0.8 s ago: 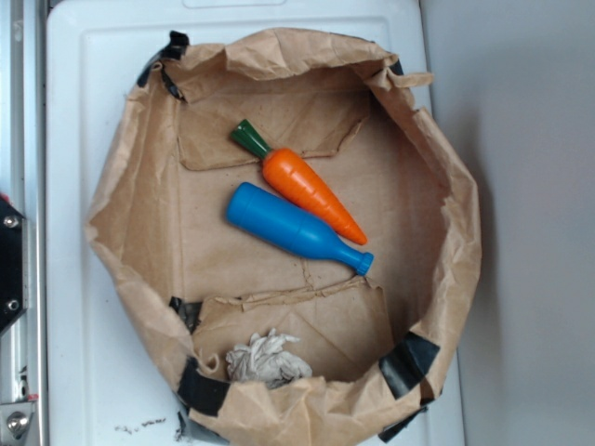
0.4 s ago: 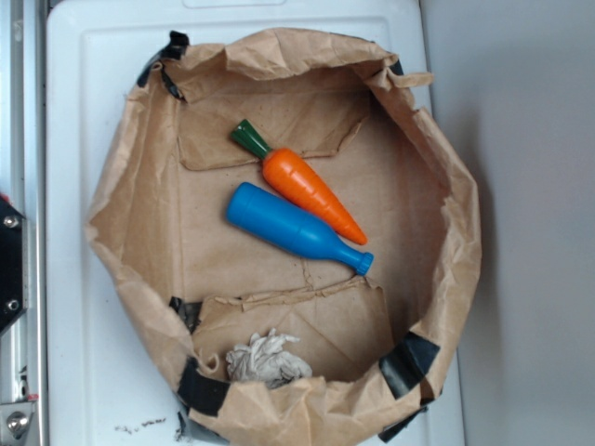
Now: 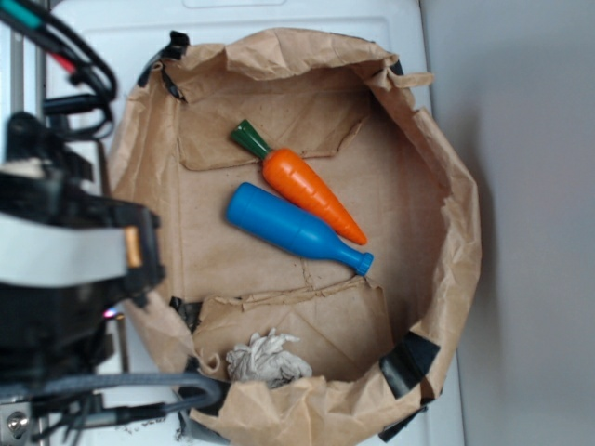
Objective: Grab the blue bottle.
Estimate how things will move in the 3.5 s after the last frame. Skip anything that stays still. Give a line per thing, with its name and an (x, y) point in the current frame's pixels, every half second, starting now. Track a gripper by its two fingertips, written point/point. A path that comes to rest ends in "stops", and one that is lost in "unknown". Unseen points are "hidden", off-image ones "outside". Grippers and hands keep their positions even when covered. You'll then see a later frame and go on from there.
orange toy carrot: (301, 184) (301, 184) (301, 184) (301, 184) (301, 184) (301, 184) (302, 181) (361, 197)
black robot gripper: (125, 214)/(128, 302) (143, 215)/(145, 303) (201, 211)/(192, 295) (269, 200)/(248, 280) (337, 171)/(315, 238) (333, 163)/(311, 234) (299, 167)/(277, 240) (296, 169)/(280, 236)

